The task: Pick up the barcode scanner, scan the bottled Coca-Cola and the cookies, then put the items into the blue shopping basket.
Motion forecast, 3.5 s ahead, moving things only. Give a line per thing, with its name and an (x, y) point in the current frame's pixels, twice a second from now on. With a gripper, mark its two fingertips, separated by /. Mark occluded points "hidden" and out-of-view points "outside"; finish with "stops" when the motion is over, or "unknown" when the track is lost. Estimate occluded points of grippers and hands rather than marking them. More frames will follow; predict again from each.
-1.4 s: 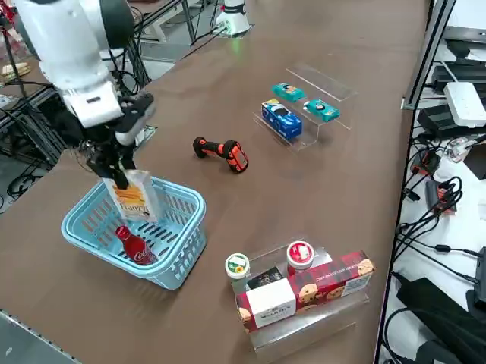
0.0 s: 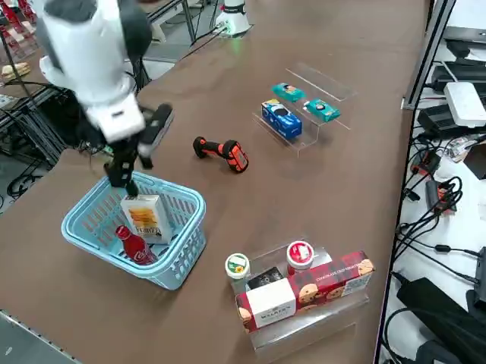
gripper: (134, 194)/(150, 167) (175, 119)/(187, 96) (200, 52)/(215, 35) (199, 40)/(217, 24) (229, 46)/(247, 30) (238, 52)/(255, 36) (235, 60)/(253, 44) (238, 67)/(256, 50)

